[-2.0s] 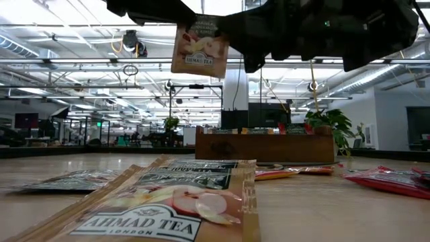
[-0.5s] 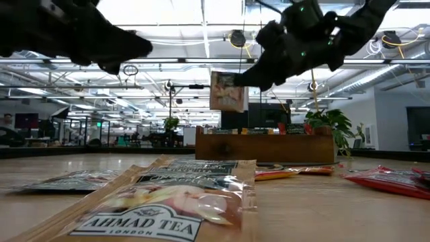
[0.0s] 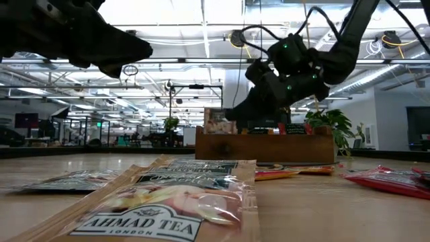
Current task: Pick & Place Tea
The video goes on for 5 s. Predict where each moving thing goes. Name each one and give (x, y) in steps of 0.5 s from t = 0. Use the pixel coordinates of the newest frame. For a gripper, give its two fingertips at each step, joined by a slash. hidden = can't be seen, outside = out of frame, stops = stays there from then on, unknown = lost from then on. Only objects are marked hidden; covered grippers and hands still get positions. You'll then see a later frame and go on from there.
brown apple cinnamon tea packet: (220, 126) (220, 135) (221, 141) stops
robot's left gripper: (154, 51)/(151, 49) (153, 51)/(152, 49) (153, 51)/(152, 49) (153, 54)/(152, 52) (166, 61)/(165, 58) (277, 58)/(278, 54) (355, 94)/(363, 86) (338, 152)/(371, 134) (333, 159)/(358, 149) (334, 177)/(360, 169) (347, 178)/(373, 166)
robot's right gripper: (224, 115)/(224, 115) (224, 125)/(224, 125) (225, 108)/(225, 111) (272, 46)/(271, 48) (421, 55)/(420, 56) (423, 103)/(423, 103) outside outside (396, 154)/(396, 154) (427, 187)/(427, 187) outside

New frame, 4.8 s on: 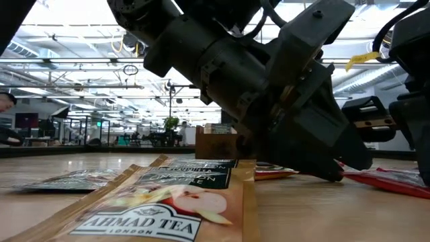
red tea packet: (392, 181) (391, 180) (392, 181) (377, 177) (376, 175) (382, 93) (356, 28) (344, 19) (340, 27) (340, 45) (347, 72)
robot's left gripper: (341, 180)/(367, 170) (357, 170)/(384, 156) (350, 179)/(377, 168) (341, 189)/(369, 176) (357, 177)/(359, 176) (366, 92)/(368, 91) (330, 12)/(331, 11) (324, 11)/(325, 11) (324, 15)/(326, 15) (321, 22)/(330, 23) (261, 19)/(267, 13)
robot's right gripper: outside (429, 204)/(429, 204) (403, 198)/(403, 198) (381, 198)/(381, 198) (381, 200)/(381, 200) (411, 56)/(399, 58) outside (366, 17)/(343, 40) (350, 32)/(348, 35) (355, 48)/(355, 48) (364, 79)/(364, 79)

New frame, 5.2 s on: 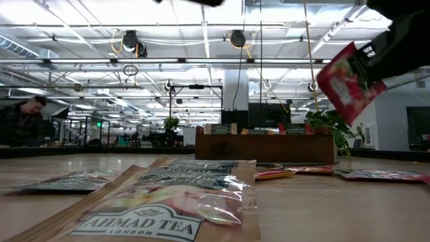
red tea packet: (351, 83) (318, 90) (300, 113) (298, 118) (298, 128) (297, 138) stops
robot's left gripper: (230, 7)/outside (207, 59)/(206, 58) (214, 71)/(214, 68) (211, 67)/(211, 64) (211, 67)/(211, 64) (214, 62)/(214, 58) (214, 62)/(213, 58) (210, 70)/(210, 67) (208, 82)/(208, 79) (194, 124)/(196, 122) (202, 133)/(205, 130)
robot's right gripper: (365, 77)/(365, 77) (327, 80)/(327, 80) (306, 100)/(306, 100) (304, 104)/(304, 104) (301, 108)/(301, 108) (298, 129)/(298, 129) (301, 129)/(301, 129) (300, 128)/(299, 127) (308, 113)/(306, 108) (297, 111)/(297, 111) (306, 120)/(306, 120)

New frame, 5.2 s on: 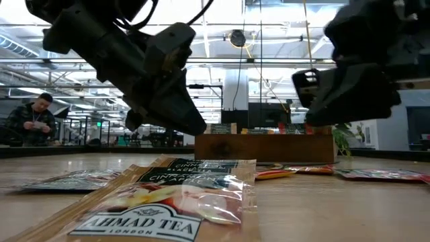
yellow mango tea packet: (261, 173) (261, 173) (254, 170) (250, 169) (247, 164) (246, 157) (249, 161) (261, 163) (278, 165) (291, 169) (298, 175)
robot's left gripper: (203, 134)/(206, 131) (197, 152)/(200, 150) (209, 141)/(212, 138) (211, 141)/(220, 133) (210, 159)/(221, 151) (221, 159)/(232, 150) (235, 155)/(246, 145) (254, 164)/(266, 155) (254, 165)/(265, 157) (241, 155)/(251, 146) (229, 160)/(241, 152)
robot's right gripper: (302, 124)/(302, 124) (260, 164)/(260, 164) (264, 191)/(264, 191) (275, 172)/(275, 172) (263, 173)/(263, 173) (265, 192)/(265, 192) (268, 196)/(268, 196) (282, 164)/(282, 164) (270, 152)/(270, 152) (259, 183)/(259, 183) (277, 158)/(277, 158)

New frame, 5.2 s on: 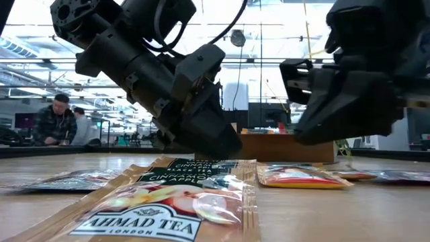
yellow mango tea packet: (301, 177) (301, 177) (292, 174) (292, 174) (288, 173) (282, 165) (280, 126) (282, 95) (285, 93) (282, 91) (278, 93)
robot's left gripper: (230, 159)/(241, 151) (234, 159)/(244, 151) (236, 159)/(245, 147) (227, 169)/(238, 154) (259, 181)/(274, 168) (263, 178)/(264, 177) (279, 97)/(280, 97) (284, 73)/(284, 73) (287, 72)/(288, 72) (285, 71)/(291, 69) (229, 20)/(231, 12)
robot's right gripper: (290, 142)/(290, 142) (330, 177)/(330, 177) (319, 199)/(319, 199) (319, 200)/(319, 200) (315, 201)/(315, 201) (308, 198)/(308, 198) (299, 43)/(296, 44) (308, 59)/(287, 67) (289, 82)/(281, 85) (278, 85)/(278, 85) (275, 87)/(275, 87)

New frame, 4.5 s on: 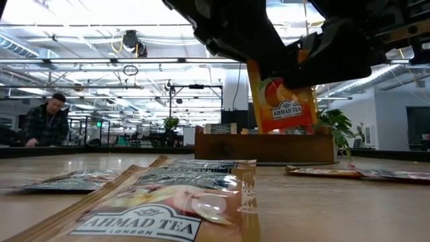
yellow mango tea packet: (282, 91) (278, 93) (270, 96) (265, 118) (262, 124) (263, 125) (265, 132) (265, 133) (264, 138) stops
robot's left gripper: (285, 71)/(291, 69) (229, 20)/(231, 12) (193, 32)/(194, 27) outside outside outside outside stops
robot's right gripper: (278, 85)/(278, 85) (275, 87)/(275, 87) (269, 78)/(269, 78) (257, 113)/(257, 113) (256, 117)/(256, 117) (258, 122)/(258, 122) (262, 129)/(262, 129) (262, 127)/(261, 128) (262, 94)/(259, 97) (316, 22)/(297, 35) (340, 19)/(314, 32)

